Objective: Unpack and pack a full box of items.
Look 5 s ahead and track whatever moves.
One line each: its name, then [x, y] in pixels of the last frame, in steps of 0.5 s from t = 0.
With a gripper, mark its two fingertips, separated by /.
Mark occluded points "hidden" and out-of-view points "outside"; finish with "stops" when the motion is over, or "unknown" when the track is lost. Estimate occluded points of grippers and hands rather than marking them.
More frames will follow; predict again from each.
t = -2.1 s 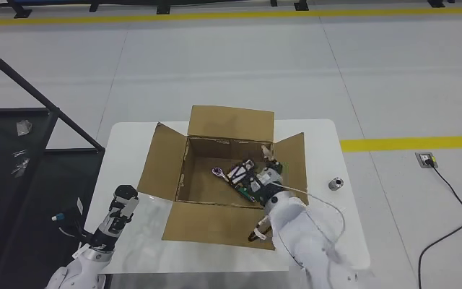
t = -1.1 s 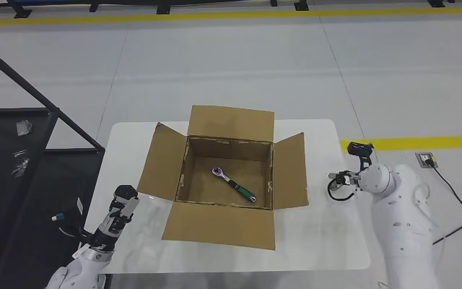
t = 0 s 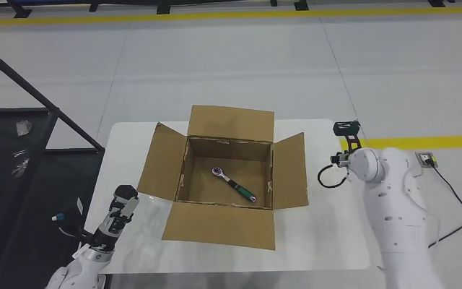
robot's left gripper: [128, 186]/[136, 200] [128, 186]/[136, 200] [128, 186]/[136, 200] [128, 186]/[136, 200] [128, 186]/[136, 200] [129, 186]/[137, 201] [130, 185]/[140, 200] [133, 182]/[143, 199] [158, 179]/[170, 199] [182, 178]/[199, 196] [192, 180]/[215, 193]
robot's right gripper: [332, 158]/[340, 158] [293, 144]/[303, 140] [231, 166]/[236, 159] [240, 181]/[245, 176] [236, 187]/[247, 172] [214, 172]/[224, 157] [199, 169]/[212, 154] [197, 186]/[228, 153] [217, 188]/[252, 152] [247, 186]/[275, 155] [337, 168]/[327, 158]

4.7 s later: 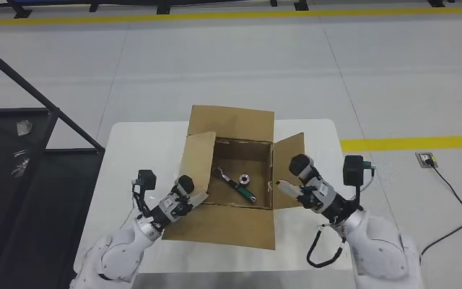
cardboard box: [230, 176] [230, 176] [226, 176] [224, 176] [224, 175] [225, 171] [225, 165] [225, 169] [225, 172] [224, 176] [224, 176]
robot's left gripper: [188, 178]/[207, 194] [193, 179]/[216, 192] [176, 172]/[193, 183] [147, 199]/[156, 222] [180, 231]/[179, 262] [177, 214]/[167, 250] [181, 193]/[181, 225] [186, 181]/[196, 205] [189, 179]/[201, 198] [191, 177]/[203, 196] [193, 175]/[207, 194]
robot's right gripper: [278, 186]/[295, 158] [322, 162]/[316, 164] [287, 180]/[275, 173] [231, 177]/[241, 165] [217, 183]/[234, 170] [228, 162]/[242, 147] [233, 155]/[251, 144] [270, 111]/[284, 120] [267, 113]/[277, 128] [276, 113]/[272, 123] [262, 129]/[256, 140]

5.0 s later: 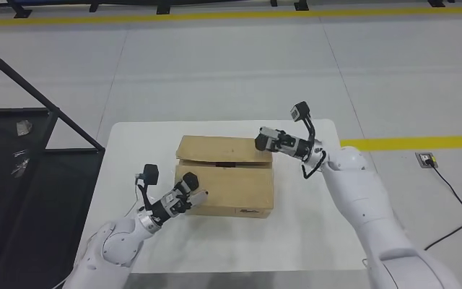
clear tape strip: [154, 191] [154, 191] [154, 191] [154, 191] [154, 190] [157, 185] [159, 179] [162, 174] [164, 168] [163, 166] [157, 173]
robot's left gripper: [193, 175]/[207, 194] [151, 162]/[160, 178] [106, 170]/[112, 171] [106, 172]/[130, 169] [121, 175]/[157, 177] [139, 171]/[177, 183] [148, 164]/[184, 178] [136, 157]/[176, 166] [118, 161]/[160, 163] [109, 166]/[151, 163] [133, 174]/[170, 183]
robot's right gripper: [262, 129]/[256, 140] [257, 148]/[252, 155] [263, 152]/[257, 162] stops

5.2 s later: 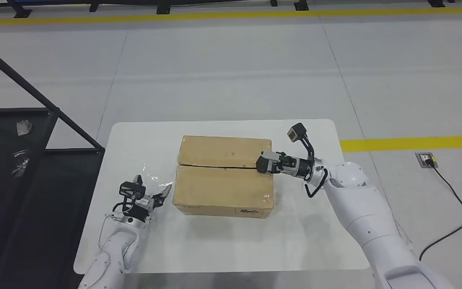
clear tape strip: [154, 178] [151, 184] [155, 181] [157, 179] [158, 178] [158, 176] [156, 174] [155, 172] [152, 168] [136, 162] [117, 158]
robot's left gripper: [136, 176]/[173, 186] [143, 184]/[177, 200] [145, 175]/[182, 186] [142, 168]/[181, 177] [141, 167]/[181, 174] [136, 170]/[175, 171] [131, 171]/[170, 167] [126, 172]/[163, 163] [122, 174]/[158, 162] [109, 173]/[140, 154] [93, 174]/[120, 151]
robot's right gripper: [263, 152]/[257, 163] [263, 152]/[257, 163] [263, 152]/[257, 163] [263, 152]/[257, 163] [263, 152]/[257, 163] [257, 152]/[253, 163] [244, 154]/[243, 168] stops

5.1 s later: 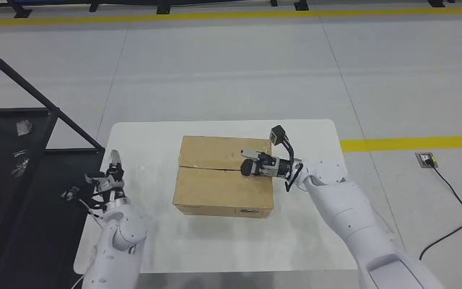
clear tape strip: [113, 158] [104, 154] [104, 148] [114, 141] [130, 150] [145, 168] [158, 182] [160, 178] [159, 175] [156, 172] [152, 168]
robot's left gripper: [91, 174]/[116, 150] [82, 172]/[105, 148] [81, 163]/[106, 140] [88, 150]/[117, 130] [105, 164]/[144, 160] [139, 176]/[176, 187] [143, 170]/[180, 182] [143, 166]/[182, 173] [142, 165]/[181, 170] [129, 169]/[168, 168] [125, 169]/[164, 162]
robot's right gripper: [243, 150]/[242, 167] [242, 150]/[241, 165] [256, 148]/[249, 158] [272, 153]/[260, 161] [274, 153]/[262, 162] [270, 152]/[260, 162] stops

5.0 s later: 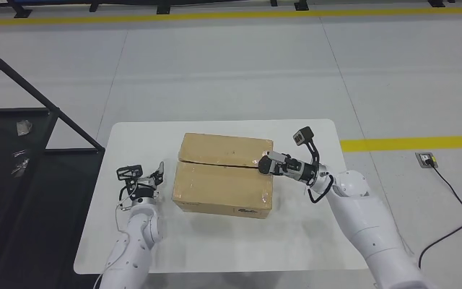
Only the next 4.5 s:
clear tape strip: [152, 168] [151, 166] [150, 163] [149, 160] [139, 151] [136, 143] [141, 138] [162, 140] [174, 143] hidden
robot's left gripper: [125, 169]/[164, 162] [131, 170]/[169, 166] [147, 166]/[184, 170] [119, 163]/[157, 152] [102, 159]/[139, 140] [103, 155]/[141, 136] [116, 147]/[157, 132] [139, 139]/[184, 130] [152, 139]/[196, 133] [116, 141]/[159, 129]
robot's right gripper: [270, 152]/[259, 163] [269, 152]/[259, 162] [269, 151]/[259, 162] [269, 150]/[259, 161] [266, 150]/[257, 161] [266, 152]/[257, 162] [271, 155]/[261, 164] [285, 157]/[269, 163] [293, 162]/[275, 166] [290, 160]/[273, 165]

